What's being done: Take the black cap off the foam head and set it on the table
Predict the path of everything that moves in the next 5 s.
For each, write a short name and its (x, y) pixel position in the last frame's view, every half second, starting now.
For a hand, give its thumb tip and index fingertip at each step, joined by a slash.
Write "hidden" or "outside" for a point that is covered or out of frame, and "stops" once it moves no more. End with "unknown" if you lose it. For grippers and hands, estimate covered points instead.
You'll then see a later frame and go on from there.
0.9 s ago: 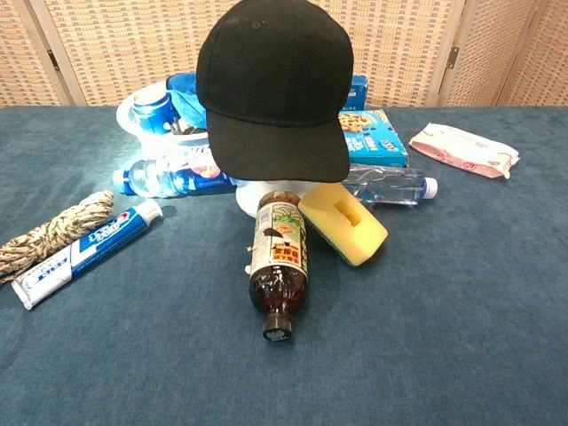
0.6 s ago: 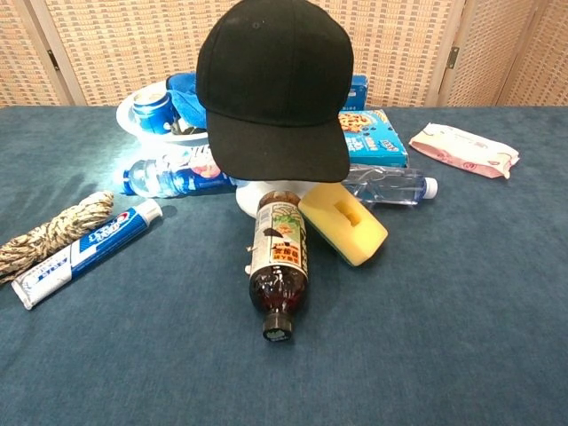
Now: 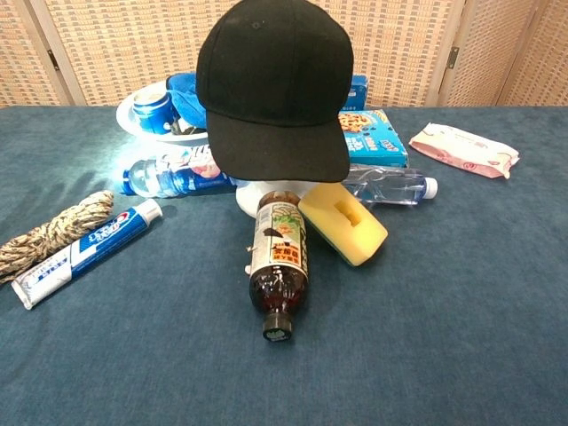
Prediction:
black baseball cap: (275, 91) (275, 91) (275, 91) (275, 91) (276, 91) (277, 89) (275, 84) (274, 73) (276, 61) (278, 56) (276, 41)
five-fingered robot hand: outside (507, 121)/(483, 88) (436, 212)/(359, 108) (377, 209)/(298, 109) (334, 204)/(253, 114) (310, 196)/(233, 112) (292, 175)/(224, 94) (277, 146)/(246, 99) (276, 122)/(273, 100) (278, 117)/(280, 96) (274, 95)/(280, 75)

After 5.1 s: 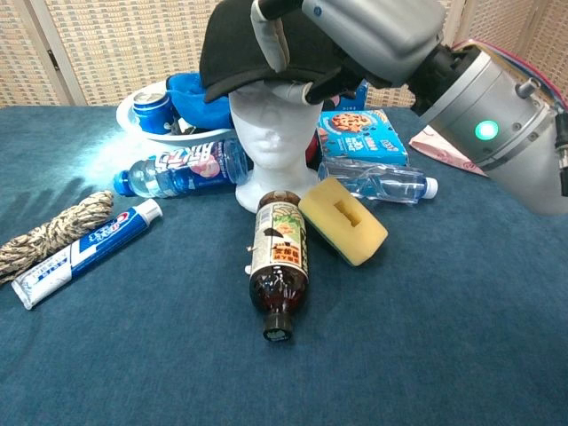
black baseball cap: (276, 37) (276, 9) (310, 0) (419, 0) (475, 37) (501, 108) (500, 147) (501, 162) (514, 178) stops
five-fingered robot hand: (273, 90)/(280, 69) (267, 40)/(282, 20) (311, 0)/(322, 0) outside (486, 58)/(505, 41) (510, 150)/(525, 136) (500, 203)/(511, 190) (512, 230)/(474, 146) (530, 249)/(482, 140) outside outside

